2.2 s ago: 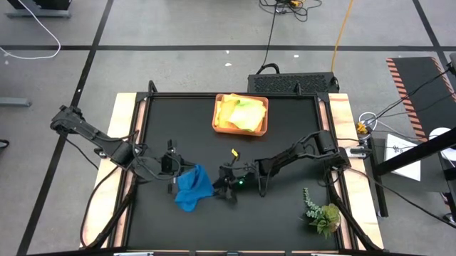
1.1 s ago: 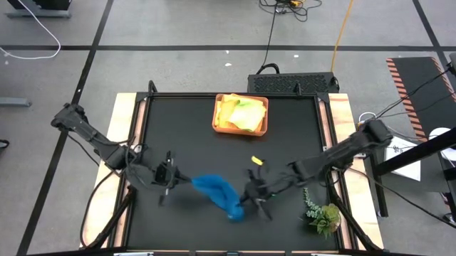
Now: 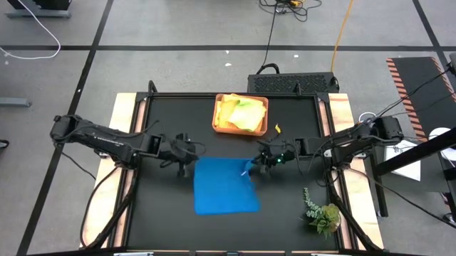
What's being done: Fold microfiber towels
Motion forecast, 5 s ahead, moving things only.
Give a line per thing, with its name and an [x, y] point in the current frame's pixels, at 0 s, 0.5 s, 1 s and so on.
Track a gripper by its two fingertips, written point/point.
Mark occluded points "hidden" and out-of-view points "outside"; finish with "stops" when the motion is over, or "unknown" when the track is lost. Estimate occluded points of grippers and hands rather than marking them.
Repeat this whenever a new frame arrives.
blue microfiber towel: [225, 186] [229, 184] [232, 184] [232, 186] [232, 188] stops
left gripper: [198, 158]/[197, 160] [201, 155]/[200, 157] [204, 157]/[204, 159] [204, 163]/[203, 165] [203, 172]/[202, 174] [201, 182]/[200, 184] [201, 187]/[200, 189] [202, 186]/[201, 188] [203, 186]/[202, 188] [203, 184]/[202, 186] [204, 174]/[202, 176]
right gripper: [251, 161]/[252, 163] [259, 165]/[261, 167] [265, 162]/[266, 164] [265, 164]/[266, 166] [264, 172]/[264, 174] [262, 179]/[263, 181] [261, 183]/[262, 185] [261, 183]/[262, 185] [262, 182]/[263, 184] [263, 186]/[264, 188] [264, 186]/[265, 188]

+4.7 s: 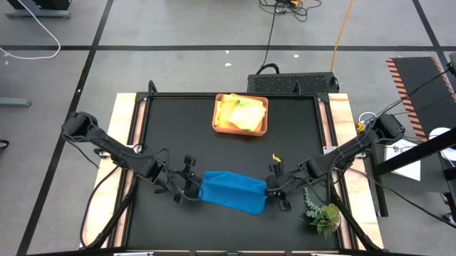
left gripper: [203, 182]/[202, 184] [204, 168]/[203, 170] [206, 158]/[204, 160] [204, 166]/[203, 168] [202, 174]/[202, 177] [199, 188]/[198, 190] [202, 198]/[200, 200] [209, 183]/[207, 193] [220, 184]/[219, 192] [227, 180]/[225, 187] [233, 176]/[230, 182]
right gripper: [264, 191]/[265, 193] [264, 183]/[265, 186] [264, 163]/[265, 165] [264, 170]/[265, 172] [264, 177]/[264, 179] [259, 191]/[259, 193] [258, 195]/[262, 203] [255, 186]/[261, 192] [253, 183]/[259, 188] [256, 182]/[261, 188] [259, 181]/[264, 188]

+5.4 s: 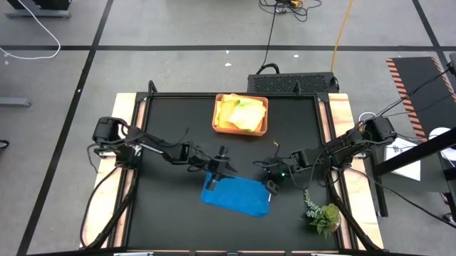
blue microfiber towel: [235, 194] [235, 194] [235, 194] [235, 195] [235, 193] [235, 191] [234, 188] [233, 186] [235, 183] [238, 176] [242, 170]
left gripper: [238, 172]/[235, 178] [237, 176]/[234, 183] [237, 179]/[234, 186] [243, 181]/[240, 188] [248, 180]/[245, 185] [253, 179]/[251, 182] [256, 178]/[255, 179] [254, 175]/[253, 176] [255, 171]/[253, 172] [257, 163]/[255, 164] [257, 153]/[256, 155]
right gripper: [261, 181]/[266, 188] [261, 181]/[267, 188] [264, 181]/[269, 190] [266, 182]/[270, 191] [265, 182]/[269, 190] [263, 181]/[268, 188] [261, 181]/[267, 187] [262, 177]/[264, 184] [264, 177]/[265, 182] [269, 176]/[270, 178] [272, 169]/[273, 171]

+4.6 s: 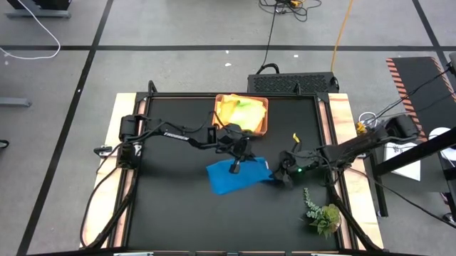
blue microfiber towel: [239, 175] [242, 169] [250, 179] [245, 198] [236, 191] [232, 181] [230, 182] [228, 183] stops
left gripper: [257, 161]/[256, 162] [257, 151]/[256, 153] [250, 169]/[248, 171] [243, 186]/[242, 188] [236, 172]/[235, 174] [229, 163]/[228, 166] [223, 171]/[221, 175] [218, 179]/[215, 185] [220, 186]/[216, 197] [220, 177]/[213, 185] [220, 171]/[211, 176]
right gripper: [270, 176]/[271, 178] [272, 167]/[274, 169] [274, 177]/[276, 179] [271, 192]/[273, 194] [262, 175]/[264, 177] [254, 168]/[255, 170] [247, 181]/[248, 184] [241, 189]/[242, 192] [238, 174]/[239, 180] [238, 169]/[240, 176] [239, 167]/[240, 174]

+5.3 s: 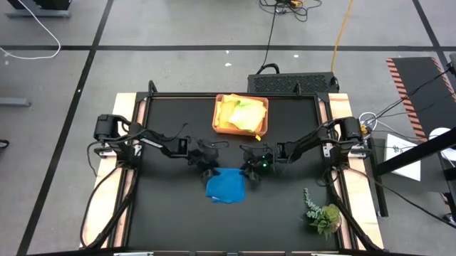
blue microfiber towel: [225, 185] [226, 185] [231, 157] [237, 130] [240, 112] [239, 109] stops
left gripper: [220, 174]/[209, 178] [216, 173]/[213, 174] [224, 144]/[221, 146] [231, 116]/[228, 118] [232, 96]/[229, 101] [222, 90]/[218, 99] [204, 102]/[199, 111] [182, 127]/[177, 132] [179, 136]/[175, 140] [182, 142]/[181, 145] [184, 144]/[183, 146]
right gripper: [239, 168]/[240, 174] [239, 169]/[240, 171] [246, 144]/[247, 147] [252, 120]/[254, 123] [260, 103]/[260, 107] [268, 97]/[266, 104] [281, 103]/[278, 111] [290, 123]/[288, 129] [286, 133]/[285, 137] stops

